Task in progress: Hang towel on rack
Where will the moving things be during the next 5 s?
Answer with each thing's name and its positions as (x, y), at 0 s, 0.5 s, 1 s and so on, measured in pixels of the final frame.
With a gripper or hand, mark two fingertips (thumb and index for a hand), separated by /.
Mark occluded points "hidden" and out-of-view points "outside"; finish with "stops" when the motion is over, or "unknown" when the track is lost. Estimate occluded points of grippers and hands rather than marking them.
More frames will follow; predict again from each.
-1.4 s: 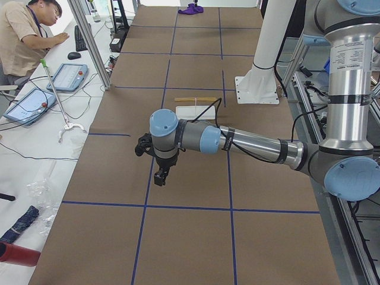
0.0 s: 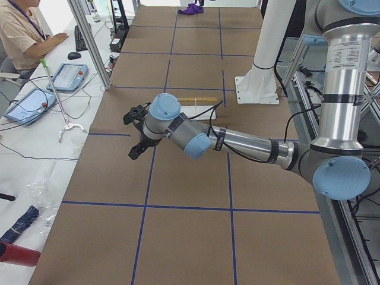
purple towel: (191, 9) (191, 9) (191, 9) (191, 9) (191, 9) (191, 10) (191, 10) (188, 14) (180, 26) (172, 38) (175, 53)
hand on the left: (64, 34)/(68, 36) (64, 31)/(69, 35) (64, 30)/(69, 35) (63, 31)/(69, 35) (63, 31)/(69, 35) (63, 31)/(69, 34) (62, 32)/(68, 34) (60, 33)/(66, 35) (55, 33)/(60, 36) (50, 33)/(55, 37) (59, 35)/(63, 38)
hand on the right: outside outside outside outside outside outside outside outside outside (42, 34)/(46, 36) (54, 37)/(59, 40)
robot's left gripper: (135, 157)/(151, 144) (135, 156)/(151, 143) (135, 156)/(151, 143) (135, 156)/(151, 143) (135, 155)/(151, 142) (136, 155)/(152, 143) (136, 156)/(152, 143) (136, 154)/(152, 141) (133, 145)/(150, 133) (136, 126)/(148, 112) (155, 95)/(158, 79)
robot's right gripper: (200, 11)/(196, 6) (199, 10)/(195, 4) (197, 9)/(195, 4) (197, 10)/(195, 5) (198, 13)/(196, 8) (198, 13)/(197, 11) (196, 11)/(196, 11) (186, 5)/(186, 5) (175, 5)/(175, 5) (169, 19)/(169, 19) (174, 35)/(174, 35)

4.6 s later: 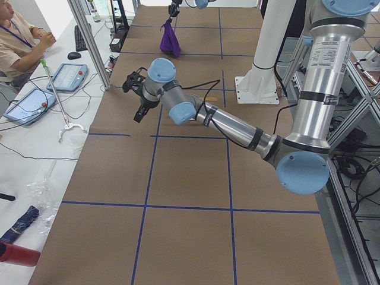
purple towel: (170, 40) (176, 56) (182, 65) (185, 67) (188, 68) (189, 69) (189, 70) (188, 71) (188, 78) (187, 87) (186, 94)
hand on the left: (49, 33)/(54, 37) (60, 36)/(64, 39) (63, 38)/(66, 41) stops
hand on the right: (42, 34)/(46, 36) (56, 37)/(61, 41) (60, 39)/(64, 42) stops
robot's left gripper: (139, 120)/(149, 105) (159, 88)/(160, 73) (167, 71)/(165, 60) (175, 65)/(172, 56) (183, 64)/(179, 55) (185, 65)/(182, 56) (185, 65)/(183, 59) (184, 62)/(184, 62) (184, 62)/(184, 62) (183, 69)/(183, 69) (181, 87)/(181, 87)
robot's right gripper: (170, 23)/(170, 23) (175, 38)/(175, 38) (184, 44)/(184, 44) (190, 49)/(189, 49) (191, 46)/(190, 46) (190, 42)/(190, 42) (189, 40)/(189, 40) (189, 41)/(189, 41) (192, 44)/(188, 42) (194, 47)/(186, 43) (184, 38)/(179, 32)

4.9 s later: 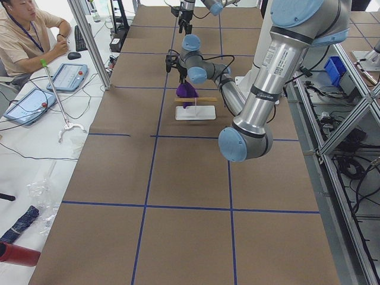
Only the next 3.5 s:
purple towel: (186, 93) (184, 97) (182, 101) (180, 105) stops
robot's left gripper: (181, 82)/(181, 82) (178, 105)/(178, 104) (177, 114)/(177, 114) (174, 122)/(177, 116) (156, 149)/(166, 137) (157, 192)/(164, 174) (169, 208)/(173, 188) (161, 200)/(166, 180)
robot's right gripper: (186, 40)/(180, 34) (182, 26)/(176, 19) (185, 18)/(181, 11) (188, 13)/(185, 6) (190, 9)/(189, 3) stops

